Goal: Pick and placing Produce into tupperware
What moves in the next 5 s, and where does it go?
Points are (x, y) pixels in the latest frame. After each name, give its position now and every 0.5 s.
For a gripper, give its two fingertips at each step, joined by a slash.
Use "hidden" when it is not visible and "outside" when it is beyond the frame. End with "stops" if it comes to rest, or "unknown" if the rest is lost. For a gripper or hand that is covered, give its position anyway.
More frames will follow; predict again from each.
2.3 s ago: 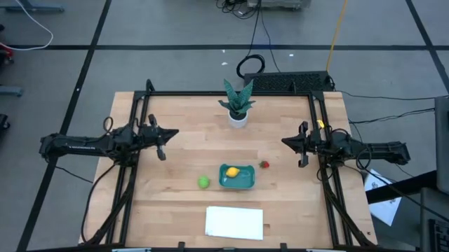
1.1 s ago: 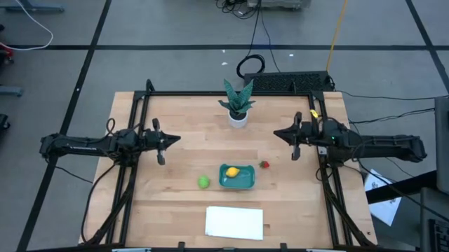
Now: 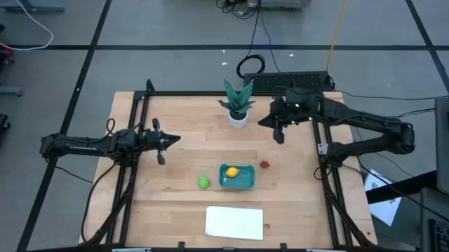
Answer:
robot's right gripper: (259, 123)/(259, 123) (262, 128)/(262, 128) (266, 136)/(266, 136) (267, 138)/(267, 137) (268, 146)/(268, 135) (266, 157)/(267, 142) (265, 166)/(266, 152) (266, 169)/(266, 155) (264, 170)/(264, 156) stops

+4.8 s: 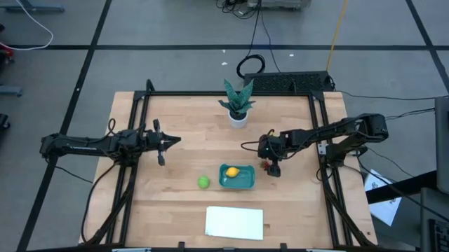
red strawberry: (265, 165) (265, 164) (263, 162) (261, 159) (259, 156) (256, 146) (248, 147) (243, 153) (242, 160) stops
robot's right gripper: (263, 169)/(264, 157) (263, 166)/(263, 160) (264, 166)/(264, 160) (262, 163)/(261, 157) (259, 159)/(259, 153) (257, 149)/(257, 143) (250, 150)/(249, 144) (245, 156)/(244, 151) (244, 163)/(242, 158) stops

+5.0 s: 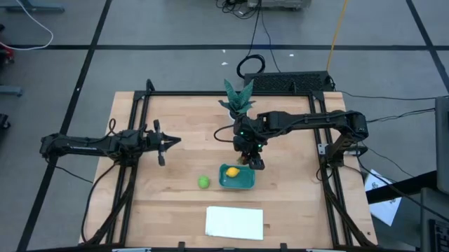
red strawberry: (242, 160) (243, 162) (243, 163) (244, 164) (246, 165) (244, 167) (244, 168) (244, 170) stops
robot's right gripper: (244, 163)/(243, 158) (244, 166)/(243, 161) (244, 167)/(243, 162) (245, 167)/(243, 162) (247, 169)/(245, 164) (243, 171)/(241, 166) (243, 172)/(241, 167) (242, 175)/(240, 170) stops

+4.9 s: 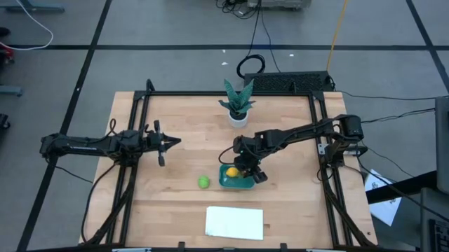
robot's right gripper: (243, 177)/(240, 172) (243, 177)/(241, 172) (242, 178)/(240, 173) (244, 178)/(242, 174) (245, 179)/(243, 175) (244, 179)/(242, 174) (246, 181)/(242, 173) (245, 179)/(241, 169) (245, 179)/(241, 169) (243, 173)/(240, 163) (240, 161)/(240, 159)

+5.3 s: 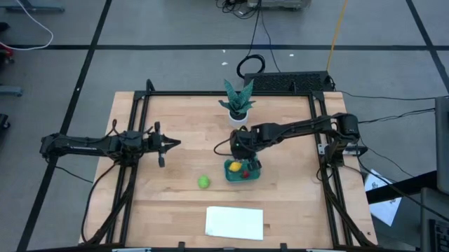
robot's left gripper: (181, 142)/(181, 143) (181, 142)/(181, 143) (181, 142)/(181, 143) (181, 142)/(181, 143) (181, 142)/(181, 143) (181, 141)/(181, 142) (180, 134)/(181, 135) (180, 132)/(180, 133) (180, 134)/(180, 136) (181, 141)/(181, 142) (180, 141)/(180, 142)
robot's right gripper: (240, 154)/(240, 154) (250, 152)/(250, 152) (252, 156)/(252, 156) (252, 158)/(252, 158) (253, 159)/(253, 159) (250, 153)/(250, 153) (251, 147)/(251, 147) (269, 147)/(269, 147) (279, 146)/(279, 146) (276, 152)/(276, 152) (279, 148)/(279, 148)

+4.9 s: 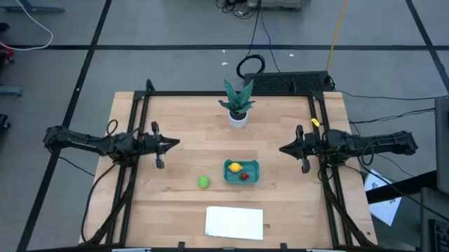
robot's left gripper: (180, 141)/(180, 142) (180, 141)/(180, 142) (180, 141)/(181, 143) (181, 143)/(181, 144) (181, 143)/(181, 145) (180, 141)/(180, 142) (187, 141)/(187, 143) (200, 154)/(199, 156) (202, 155)/(202, 157) (210, 156)/(210, 158) (213, 160)/(213, 161)

